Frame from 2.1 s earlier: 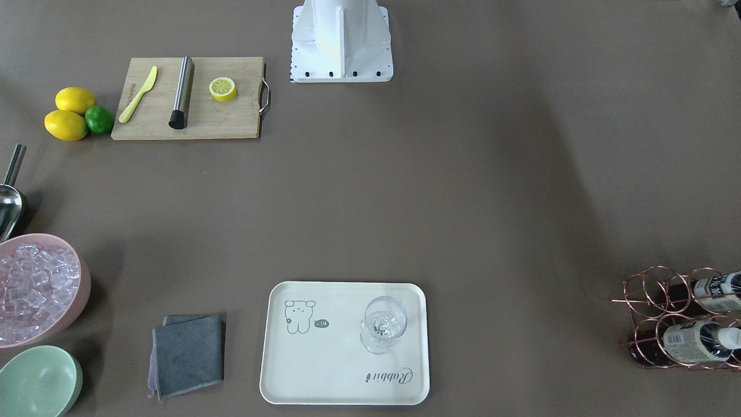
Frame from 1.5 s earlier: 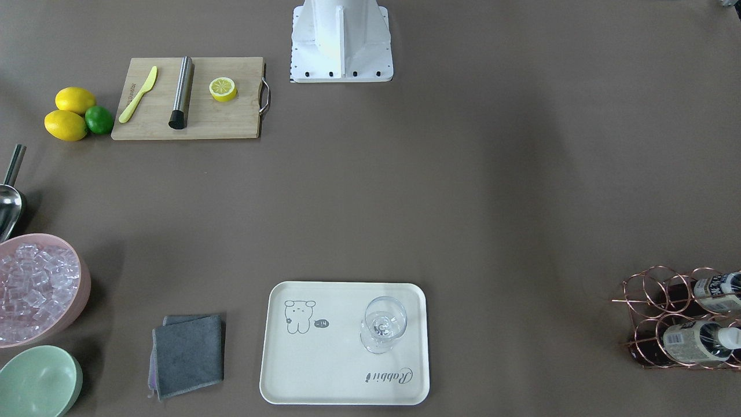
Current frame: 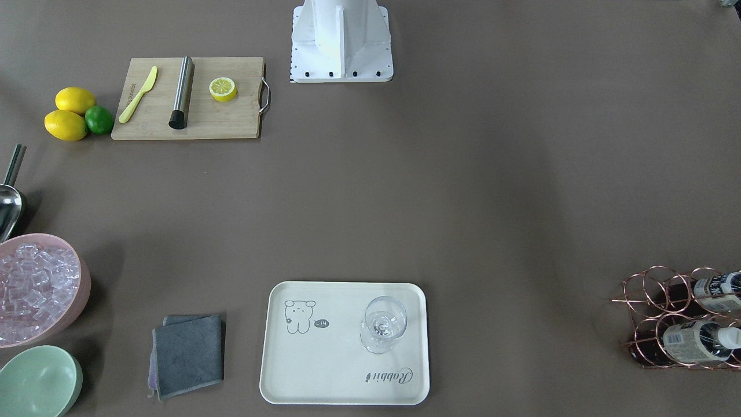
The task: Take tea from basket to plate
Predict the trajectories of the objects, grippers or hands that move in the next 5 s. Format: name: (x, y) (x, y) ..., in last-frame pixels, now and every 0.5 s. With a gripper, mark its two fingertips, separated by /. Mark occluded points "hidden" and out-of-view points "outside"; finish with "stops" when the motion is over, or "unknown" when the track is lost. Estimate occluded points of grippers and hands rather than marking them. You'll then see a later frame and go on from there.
copper wire basket: (702, 317) (702, 317) (702, 317) (702, 317) (702, 317) (702, 317) (702, 317) (702, 316) (702, 315) (688, 299) (670, 277)
tea bottle with white cap: (688, 343) (688, 343) (688, 343) (688, 343) (688, 343) (688, 343) (688, 343) (688, 342) (688, 342) (666, 325) (635, 301)
tea bottle with white cap: (713, 293) (713, 293) (713, 293) (713, 293) (713, 293) (713, 293) (713, 292) (713, 291) (713, 290) (696, 273) (672, 249)

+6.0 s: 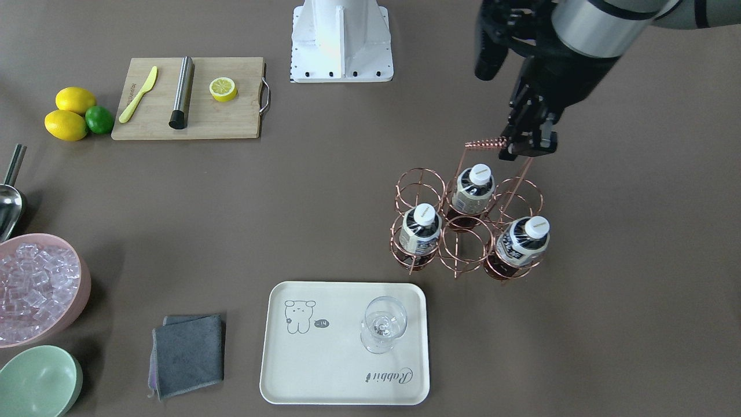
copper wire basket: (468, 218) (409, 181) (371, 165) (345, 160) stops
tea bottle with white cap: (419, 233) (361, 197) (324, 179) (299, 170) stops
tea bottle with white cap: (470, 195) (412, 160) (375, 143) (350, 134) stops
tea bottle with white cap: (518, 247) (455, 209) (415, 189) (387, 178) stops
robot's left gripper: (503, 163)/(502, 151) (422, 135)/(423, 124) (368, 111)/(369, 101) (350, 106)/(351, 96) stops
robot's right gripper: outside outside outside (24, 212)/outside (111, 197)/(61, 224) (192, 175)/(145, 211) (263, 152)/(220, 186) (289, 122)/(247, 154) (306, 124)/(267, 152) (307, 131)/(270, 157) (313, 141)/(279, 164)

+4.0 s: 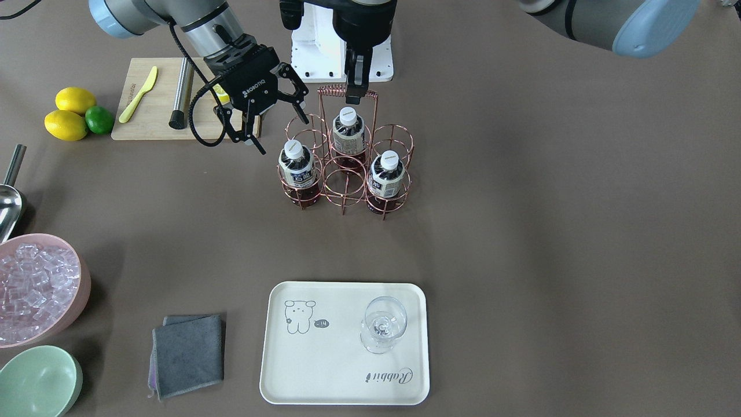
tea bottle with white cap: (299, 170) (299, 171) (299, 171) (297, 171) (293, 168) (290, 159) (272, 160) (229, 178) (192, 209) (175, 278) (178, 326)
robot's right gripper: (306, 124)/(267, 152) (307, 131)/(270, 157) (313, 141)/(279, 164) (309, 148)/(287, 163) (300, 145)/(284, 155) (299, 130)/(281, 141) (284, 127)/(265, 138) (243, 133)/(223, 145) (178, 187)/(155, 198) (152, 260)/(127, 270) (163, 337)/(137, 347)

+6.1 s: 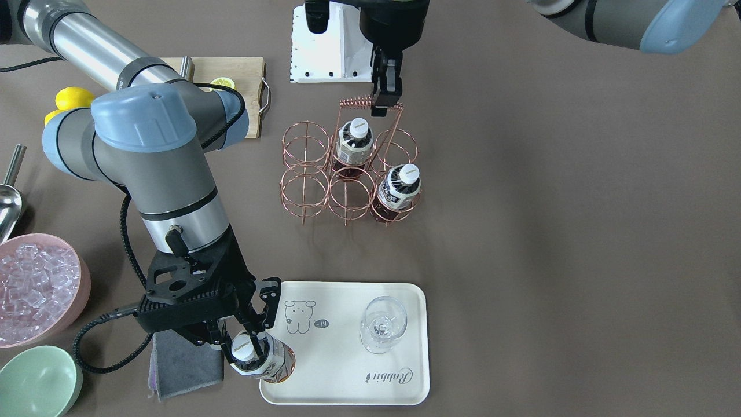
copper wire basket: (351, 167) (413, 208) (493, 223) (566, 242) (637, 262) (708, 282) (711, 294) (708, 304) (705, 309) stops
tea bottle with white cap: (263, 357) (282, 351) (292, 344) stops
tea bottle with white cap: (353, 147) (416, 184) (501, 195) (574, 213) (646, 234) (717, 254) (719, 266) (716, 277) (713, 282) stops
tea bottle with white cap: (397, 192) (470, 228) (559, 244) (621, 263) (678, 283) (734, 303) (736, 317) (734, 330) stops
robot's left gripper: (377, 122)/(376, 111) (452, 143)/(449, 131) (576, 170)/(570, 157) (730, 192)/(721, 178) outside outside outside outside outside outside outside
robot's right gripper: (260, 352)/(236, 359) (283, 347)/(260, 352) (297, 337)/(275, 342) (305, 331)/(267, 341) (292, 320)/(225, 332) (143, 274)/(65, 275) (32, 242)/outside outside outside outside outside

